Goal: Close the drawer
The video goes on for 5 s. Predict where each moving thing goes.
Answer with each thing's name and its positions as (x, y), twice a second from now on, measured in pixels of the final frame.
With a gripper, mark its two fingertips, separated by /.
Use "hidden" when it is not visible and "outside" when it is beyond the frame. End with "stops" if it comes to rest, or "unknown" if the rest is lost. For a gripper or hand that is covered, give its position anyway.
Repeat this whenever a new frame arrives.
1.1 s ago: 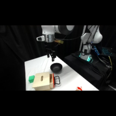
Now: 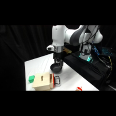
red-fronted wooden drawer with black handle: (51, 81) (51, 81) (51, 81) (51, 81) (51, 81) (51, 81) (50, 81) (48, 81) (48, 81) stops
black robot gripper: (55, 64)/(60, 68) (55, 68)/(60, 72) (55, 71)/(60, 75) (55, 74)/(59, 78) (54, 76)/(57, 80) (54, 77)/(56, 80) (53, 78)/(54, 80) (51, 78)/(52, 80) (51, 79)/(51, 81) stops

